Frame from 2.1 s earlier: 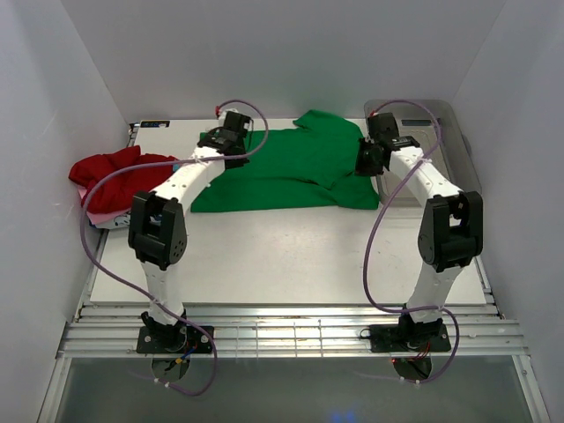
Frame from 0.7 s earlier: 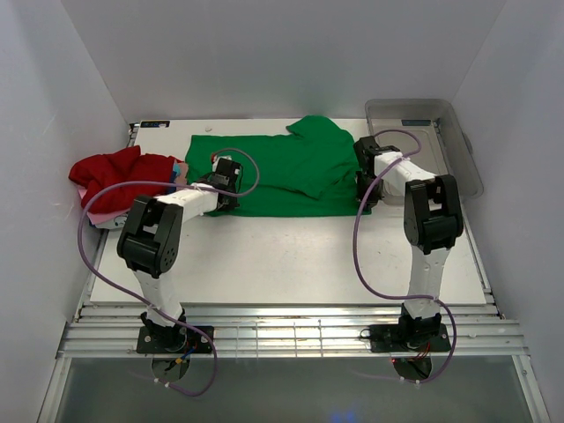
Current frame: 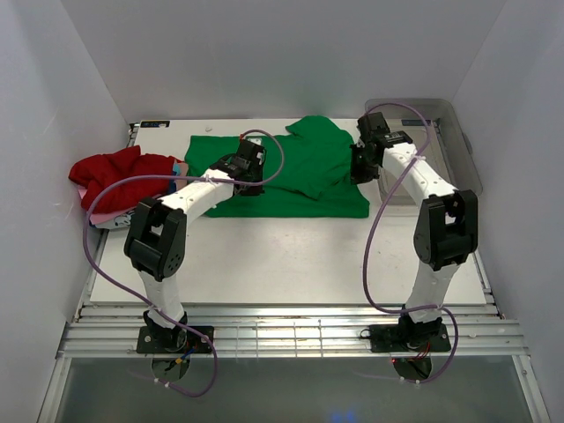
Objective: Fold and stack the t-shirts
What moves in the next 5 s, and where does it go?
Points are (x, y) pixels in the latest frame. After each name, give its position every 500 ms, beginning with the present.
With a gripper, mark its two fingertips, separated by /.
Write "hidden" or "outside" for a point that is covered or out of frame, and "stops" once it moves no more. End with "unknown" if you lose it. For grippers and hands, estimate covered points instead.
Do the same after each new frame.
robot's left gripper: (256, 192)/(256, 192) (247, 196)/(247, 196) (238, 203)/(238, 203) (239, 212)/(239, 212) (279, 206)/(279, 206) (280, 216)/(280, 216) (280, 216)/(280, 216) (280, 217)/(280, 217) (278, 220)/(278, 220) (260, 199)/(263, 199) (204, 209)/(204, 209)
robot's right gripper: (354, 181)/(354, 181) (346, 205)/(347, 205) (357, 209)/(357, 209) (340, 190)/(350, 190) (323, 193)/(334, 193) (324, 198)/(334, 197) (328, 203)/(329, 203) (321, 166)/(322, 166) (319, 176)/(330, 175) (333, 187)/(335, 187) (339, 219)/(340, 219)

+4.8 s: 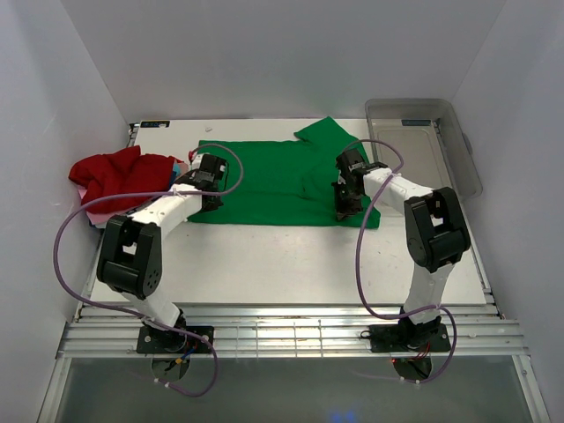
green t-shirt: (285, 180) (285, 180) (286, 188) (288, 195) (289, 202) (289, 205) (289, 212) stops
robot's left gripper: (208, 207)/(208, 207) (204, 218)/(204, 218) (202, 228)/(202, 228) (209, 246)/(209, 246) (212, 226)/(212, 226) (211, 235)/(211, 235) (208, 244)/(208, 244) (210, 210)/(212, 210) (195, 180)/(216, 176) (194, 165)/(214, 159) (194, 176)/(213, 171)
robot's right gripper: (339, 218)/(339, 218) (340, 221)/(341, 221) (344, 230)/(345, 230) (346, 248)/(347, 248) (345, 221)/(346, 221) (352, 238)/(353, 238) (355, 250)/(356, 250) (347, 205)/(349, 205) (330, 157)/(344, 156) (343, 144)/(362, 145) (333, 152)/(352, 154)

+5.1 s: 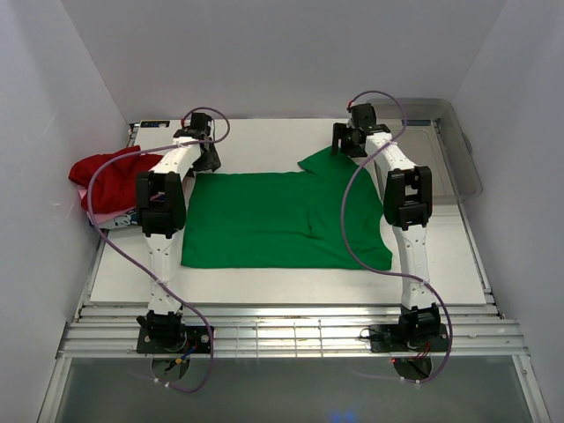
green t-shirt: (289, 215) (289, 215) (289, 215) (289, 216) (288, 218) (286, 224) (286, 232) stops
robot's left gripper: (193, 176)/(212, 170) (191, 176)/(211, 170) (198, 176)/(206, 173) (202, 174)/(202, 174) (199, 174)/(199, 174) (195, 185)/(195, 185) (191, 200)/(191, 200) (180, 218)/(195, 214) (191, 193)/(191, 193) (203, 199)/(203, 199) (206, 201)/(206, 201)
robot's right gripper: (333, 152)/(352, 154) (334, 156)/(335, 156) (331, 157)/(332, 157) (336, 158)/(336, 158) (346, 152)/(346, 152) (353, 187)/(354, 187) (358, 200)/(358, 200) (358, 221)/(368, 220) (339, 192)/(349, 191) (323, 189)/(333, 189) (324, 203)/(328, 203)

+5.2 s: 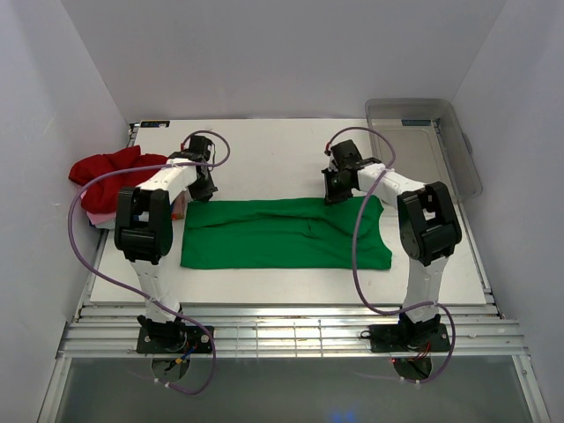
green t-shirt: (285, 234) (285, 234) (285, 235) (285, 235) (285, 235) (285, 230) (285, 223) stops
robot's left gripper: (206, 201)/(206, 201) (206, 210)/(206, 210) (204, 209)/(204, 209) (213, 208)/(213, 208) (215, 217)/(215, 217) (213, 217)/(213, 217) (211, 218)/(211, 218) (213, 218)/(213, 218) (212, 218)/(212, 218) (214, 219)/(214, 219) (217, 221)/(217, 221)
robot's right gripper: (327, 202)/(328, 202) (325, 215)/(326, 215) (327, 245)/(336, 243) (334, 225)/(335, 225) (350, 217)/(350, 217) (349, 207)/(350, 207) (347, 180)/(348, 180) (348, 193)/(358, 192) (356, 200)/(357, 200) (359, 217)/(365, 217) (353, 197)/(354, 197)

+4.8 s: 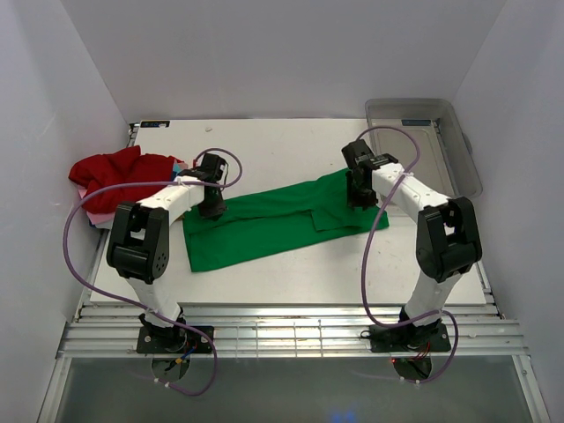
green t-shirt: (285, 221) (283, 218) (282, 214) (292, 221) (297, 227) (297, 227) (295, 228) (296, 219) (297, 209) stops
robot's left gripper: (216, 219)/(216, 219) (218, 224)/(218, 224) (220, 227)/(220, 227) (248, 251)/(248, 251) (275, 235)/(275, 235) (264, 251)/(264, 251) (265, 261)/(265, 261) (275, 262)/(275, 262) (286, 257)/(286, 257) (286, 238)/(291, 237) (250, 269)/(271, 267)
robot's right gripper: (355, 208)/(364, 208) (350, 210)/(351, 210) (346, 185)/(346, 185) (333, 162)/(334, 162) (332, 145)/(333, 145) (326, 178)/(327, 178) (333, 197)/(334, 197) (328, 179)/(328, 179) (314, 167)/(314, 167) (316, 167)/(322, 167) (317, 252)/(331, 250)

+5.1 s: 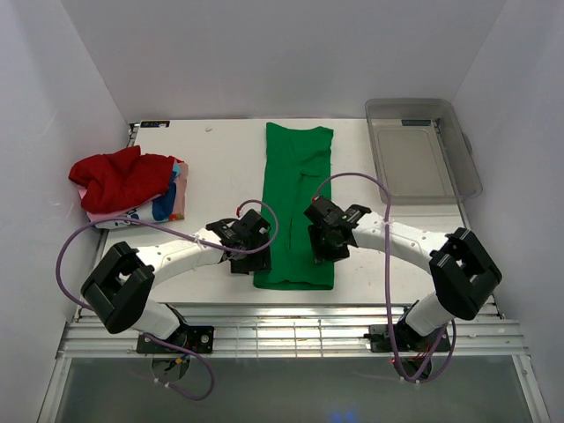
green t-shirt: (296, 208) (296, 208) (296, 210) (297, 212) (297, 212) (300, 205) (300, 194) (300, 186) stops
robot's left gripper: (248, 272)/(269, 270) (247, 279)/(268, 276) (252, 280)/(268, 277) (259, 282)/(261, 282) (263, 292)/(264, 292) (273, 252)/(274, 252) (273, 213)/(274, 213) (270, 183)/(271, 183) (259, 179)/(275, 177) (295, 187)/(295, 187) (299, 221)/(299, 221)
robot's right gripper: (318, 260)/(332, 258) (322, 278)/(337, 276) (325, 285)/(339, 284) (326, 284)/(327, 284) (328, 298)/(329, 297) (320, 261)/(321, 261) (331, 223)/(332, 223) (334, 192)/(334, 192) (330, 180)/(343, 179) (317, 179)/(318, 179) (304, 194)/(304, 194)

